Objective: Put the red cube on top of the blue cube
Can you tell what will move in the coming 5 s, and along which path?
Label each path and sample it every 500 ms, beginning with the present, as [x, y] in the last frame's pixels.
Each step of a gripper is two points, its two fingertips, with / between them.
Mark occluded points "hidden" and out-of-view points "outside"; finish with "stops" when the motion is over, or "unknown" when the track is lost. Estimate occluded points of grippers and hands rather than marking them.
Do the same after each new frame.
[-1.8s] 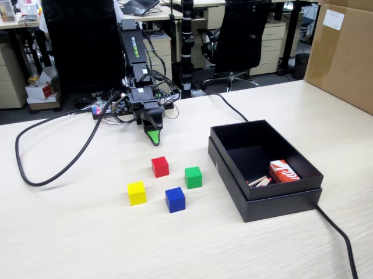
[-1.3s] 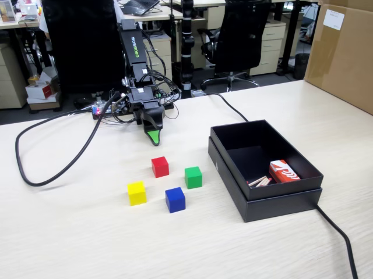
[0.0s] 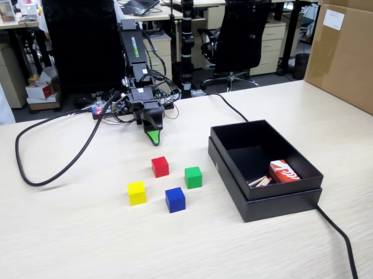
red cube: [160, 167] [160, 167] [160, 167] [160, 167] [160, 166] [164, 166] [170, 166] [174, 168] [176, 177] [177, 185] [178, 189]
black robot gripper: [159, 130]/[157, 145] [156, 136]/[153, 141] [161, 144]/[157, 142] [162, 169]/[159, 160] [160, 175]/[159, 164] [163, 176]/[162, 165] [168, 176]/[167, 164] [172, 178]/[171, 166] [173, 188]/[172, 175] [174, 195]/[173, 181] [175, 189]/[172, 178]

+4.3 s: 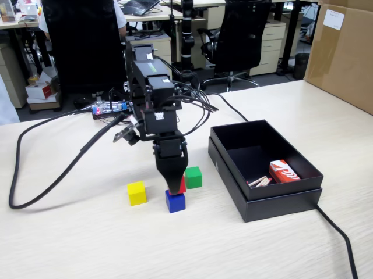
black robot gripper: [174, 195]/[173, 181] [175, 195]/[173, 182] [175, 177]/[171, 170] [171, 148]/[166, 149] [160, 127]/[157, 134] [157, 134]/[155, 144] stops

